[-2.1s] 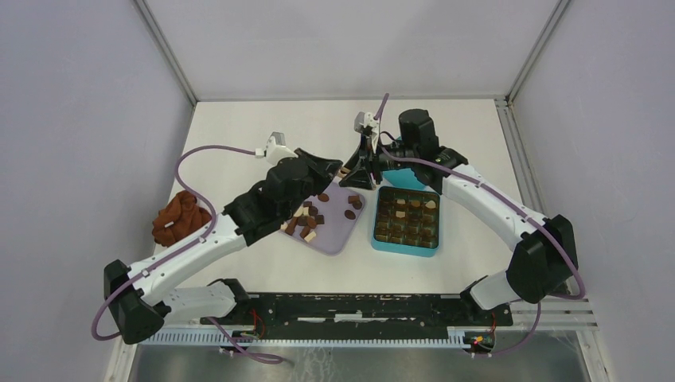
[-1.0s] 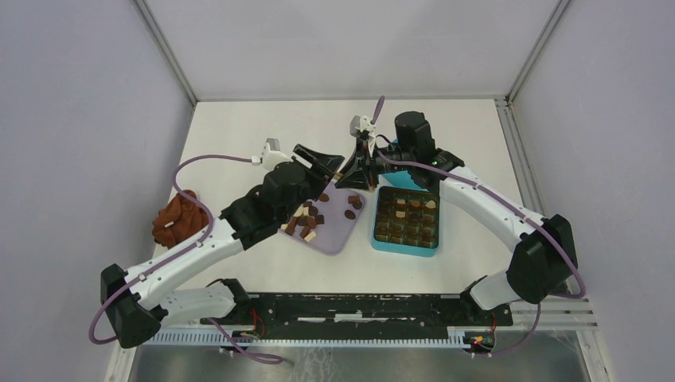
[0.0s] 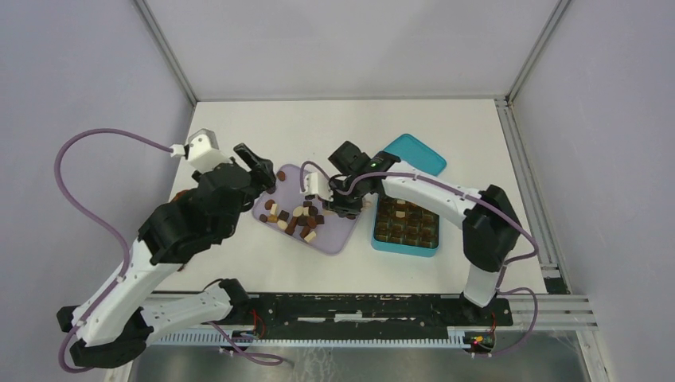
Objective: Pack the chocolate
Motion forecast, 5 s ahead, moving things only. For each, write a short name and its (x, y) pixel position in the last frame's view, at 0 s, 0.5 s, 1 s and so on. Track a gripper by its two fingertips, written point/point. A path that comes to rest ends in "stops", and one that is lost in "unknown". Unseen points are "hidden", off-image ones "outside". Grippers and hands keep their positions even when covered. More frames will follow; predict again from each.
wooden tongs: (346, 205) (340, 211) (339, 213) (339, 214) (339, 215) (338, 215) (338, 213) (349, 205) (383, 198) (428, 203) (458, 215)
dark square chocolate: (320, 219) (320, 219) (320, 219) (320, 219) (320, 219) (319, 219) (317, 217) (325, 207) (356, 193) (401, 194) (432, 207)
robot's left gripper: (243, 176)/(269, 162) (236, 181)/(260, 167) (235, 184)/(259, 170) (235, 185)/(259, 171) (236, 184)/(261, 170) (237, 184)/(261, 170) (238, 183)/(262, 169) (244, 178)/(266, 163) (258, 181)/(276, 165) (308, 190)/(332, 179) (333, 197)/(358, 189)
robot's right gripper: (340, 215)/(340, 208) (343, 220)/(342, 212) (343, 223)/(342, 213) (342, 222)/(341, 211) (340, 222)/(339, 211) (337, 220)/(337, 212) (337, 218)/(337, 211) (343, 210)/(343, 203) (370, 200)/(371, 192) (433, 202)/(436, 195) (450, 218)/(453, 212)

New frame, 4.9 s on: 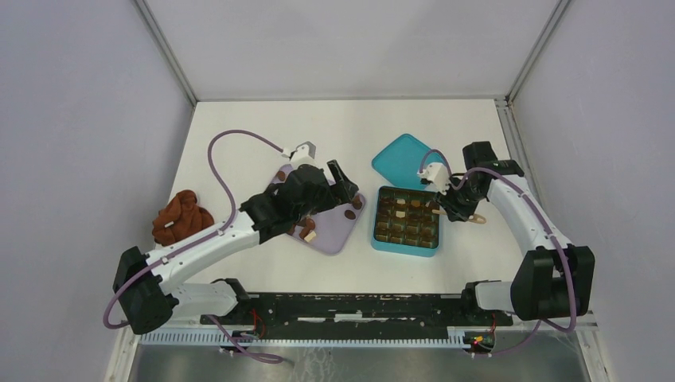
wooden tongs: (459, 214) (455, 217) (455, 217) (455, 217) (423, 197) (365, 192) (336, 202) (336, 205) stops
robot's left gripper: (331, 195)/(355, 187) (335, 199)/(360, 191) (336, 197)/(361, 190) (336, 198)/(360, 191) (323, 184)/(346, 177) (279, 166)/(296, 158) (255, 171)/(268, 163) stops
robot's right gripper: (450, 218)/(453, 212) (447, 221)/(450, 214) (447, 222)/(451, 213) (447, 223)/(451, 214) (412, 200)/(414, 193) (354, 197)/(355, 188) (329, 209)/(329, 200) (336, 215)/(336, 206) stops

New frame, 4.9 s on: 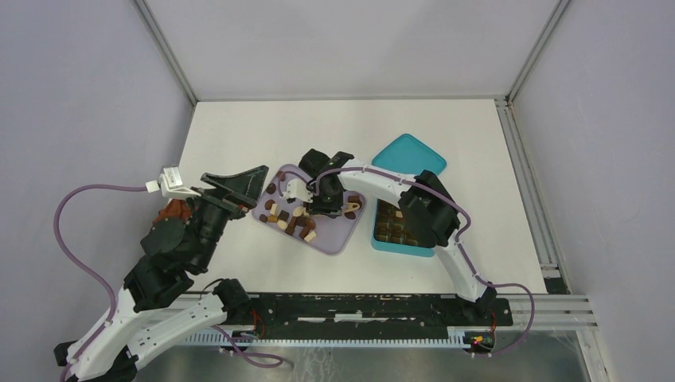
wooden tongs: (335, 209) (335, 209) (334, 209) (342, 206) (364, 199) (386, 191) (414, 209) (416, 218) (413, 222) stops
dark rounded chocolate: (313, 210) (312, 210) (311, 209) (319, 205) (341, 193) (363, 182) (388, 200) (391, 213) (388, 219) (386, 222) (384, 225)
robot's left gripper: (252, 176)/(267, 165) (253, 175)/(268, 165) (255, 175)/(270, 165) (255, 175)/(271, 165) (257, 174)/(272, 164) (273, 173)/(292, 163) (302, 181)/(327, 172) (307, 184)/(332, 176) (295, 186)/(321, 177) stops
robot's right gripper: (333, 217)/(333, 205) (331, 216)/(330, 205) (331, 215)/(330, 207) (328, 212)/(328, 204) (336, 202)/(336, 194) (376, 195)/(377, 187) (405, 211)/(407, 203) (413, 219)/(414, 210) (406, 228)/(406, 220) stops

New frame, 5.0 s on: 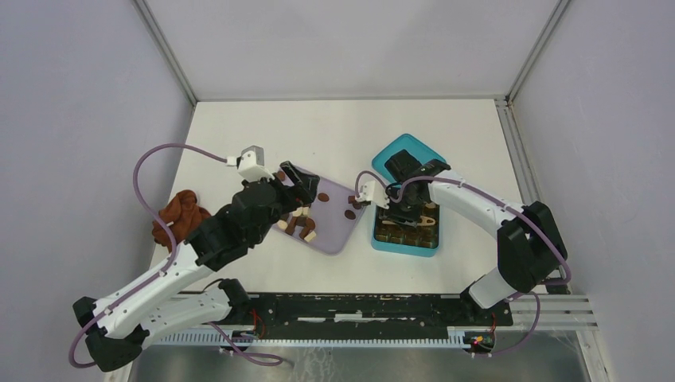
wooden tongs: (408, 222) (388, 197) (377, 186) (373, 183) (370, 182) (371, 180) (372, 181) (372, 184) (366, 193) (351, 208) (336, 222)
robot's left gripper: (290, 186)/(316, 177) (308, 191)/(327, 180) (341, 176)/(358, 163) (356, 173)/(367, 165) (357, 173)/(359, 171) (357, 173)/(358, 171) (358, 173)/(359, 171) (347, 182)/(360, 163) (280, 170)/(301, 153) (247, 174)/(269, 157) (236, 180)/(257, 163)
robot's right gripper: (402, 227)/(403, 216) (382, 194)/(383, 186) (364, 189)/(364, 181) (360, 185)/(361, 178) (358, 187)/(359, 178) (355, 190)/(356, 178) (354, 186)/(355, 180) (354, 189)/(355, 184) (353, 197)/(353, 190) (342, 215)/(341, 206) (337, 232)/(334, 222)

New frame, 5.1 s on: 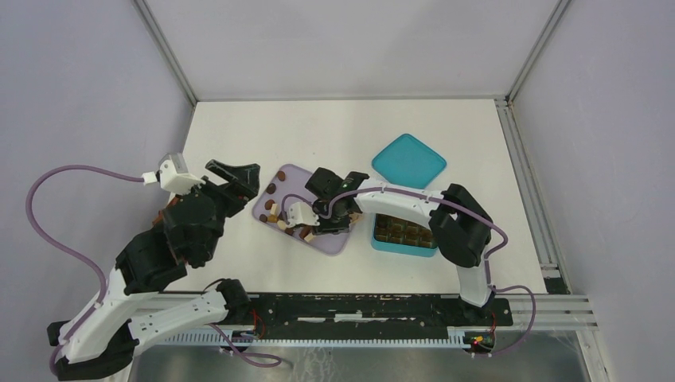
wooden tongs: (333, 224) (330, 227) (328, 229) (328, 228) (329, 227) (331, 224) (354, 211) (377, 199) (426, 211) (440, 214) (440, 213)
white rectangular chocolate: (310, 236) (310, 236) hidden hidden hidden (310, 231) (330, 214) (349, 197) (398, 205) (412, 206) (412, 205)
robot's left gripper: (236, 181)/(257, 165) (236, 184)/(257, 168) (236, 184)/(257, 168) (236, 185)/(257, 169) (236, 185)/(257, 169) (237, 184)/(257, 168) (241, 186)/(261, 170) (256, 185)/(277, 170) (309, 194)/(334, 183) (353, 207)/(372, 204) (371, 208)/(379, 207)
robot's right gripper: (335, 233)/(333, 222) (331, 236)/(328, 225) (327, 235)/(324, 225) (329, 238)/(325, 227) (328, 235)/(326, 229) (328, 229)/(327, 223) (336, 218)/(335, 212) (367, 204)/(367, 198) (415, 217)/(416, 210) (429, 219)/(430, 213) (429, 218)/(430, 212)

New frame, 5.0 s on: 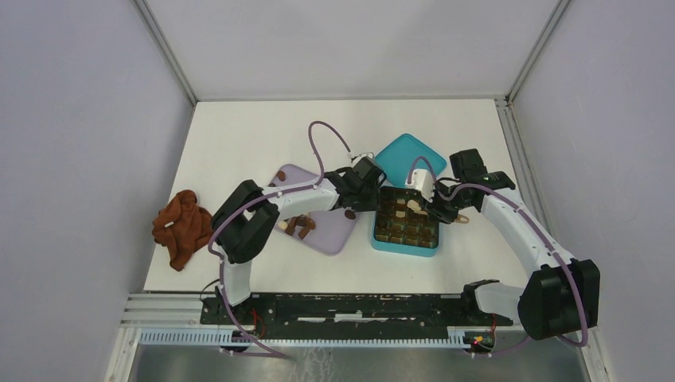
wooden tongs: (440, 213) (439, 215) (438, 216) (436, 217) (433, 220) (428, 224) (424, 225) (417, 217) (405, 200) (373, 196) (342, 208)
white rectangular chocolate: (412, 205) (411, 207) (410, 209) (409, 211) (407, 214) (401, 222) (398, 223) stops
robot's left gripper: (371, 208)/(380, 207) (376, 205)/(376, 205) (374, 201)/(374, 201) (374, 201)/(374, 201) (377, 202)/(382, 203) (355, 186)/(373, 186) (311, 193)/(329, 190) (307, 193)/(325, 189) (302, 185)/(317, 174) (294, 172)/(314, 158) (233, 188)/(256, 171)
robot's right gripper: (429, 218)/(430, 212) (428, 220)/(429, 214) (427, 223)/(428, 217) (424, 223)/(424, 217) (424, 227)/(425, 222) (419, 234)/(420, 229) (415, 235)/(417, 228) (414, 230)/(415, 223) (390, 205)/(391, 197) (350, 192)/(350, 184) (338, 219)/(337, 210)

